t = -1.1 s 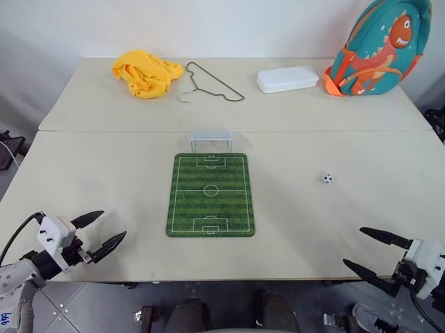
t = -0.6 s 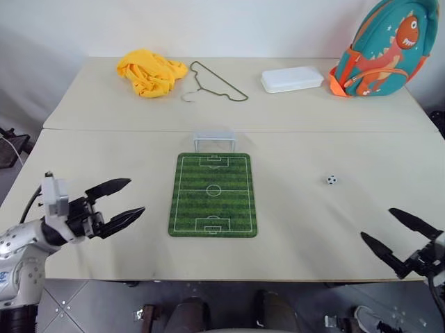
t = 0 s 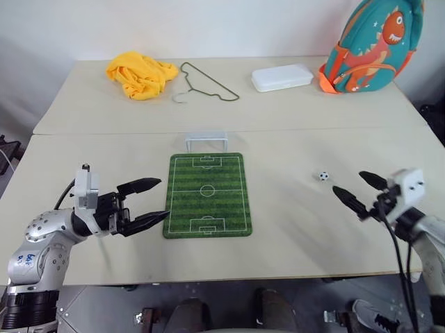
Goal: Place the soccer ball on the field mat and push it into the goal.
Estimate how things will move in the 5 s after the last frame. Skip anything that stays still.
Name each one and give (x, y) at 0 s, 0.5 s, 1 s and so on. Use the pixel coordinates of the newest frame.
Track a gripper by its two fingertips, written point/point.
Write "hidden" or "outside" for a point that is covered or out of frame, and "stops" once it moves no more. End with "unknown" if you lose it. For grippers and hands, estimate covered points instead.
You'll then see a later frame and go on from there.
small black and white soccer ball: (324, 176) (294, 188) (252, 203) (210, 218) (206, 221) (202, 222) (197, 223) (197, 223) (198, 223) (199, 223) (198, 216)
left gripper: (162, 180)/(170, 212) (161, 187)/(169, 219) (158, 196)/(165, 229) (154, 205)/(161, 238) (153, 209)/(161, 242) (151, 212)/(161, 245) (150, 214)/(160, 246) (150, 214)/(159, 246) (147, 214)/(156, 246) (137, 216)/(146, 249) (135, 219)/(144, 251)
right gripper: (359, 173)/(332, 187) (308, 179)/(289, 192) (255, 196)/(246, 208) (202, 213)/(203, 225) (199, 216)/(200, 228) (195, 217)/(195, 229) (191, 217)/(191, 230) (189, 212)/(191, 231) (193, 210)/(196, 233) (210, 222)/(212, 239) (196, 237)/(196, 241)

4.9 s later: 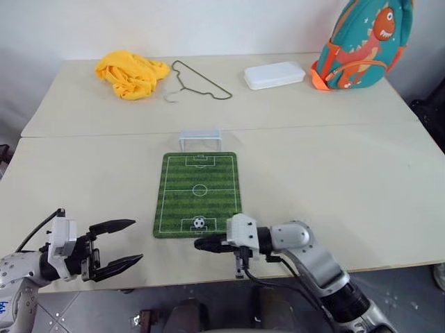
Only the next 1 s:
small black and white soccer ball: (199, 223) (195, 189) (192, 155)
left gripper: (136, 221)/(144, 255) (129, 208)/(143, 237) (122, 195)/(143, 219)
right gripper: (195, 242)/(195, 246) (200, 218)/(200, 221) (205, 193)/(205, 196)

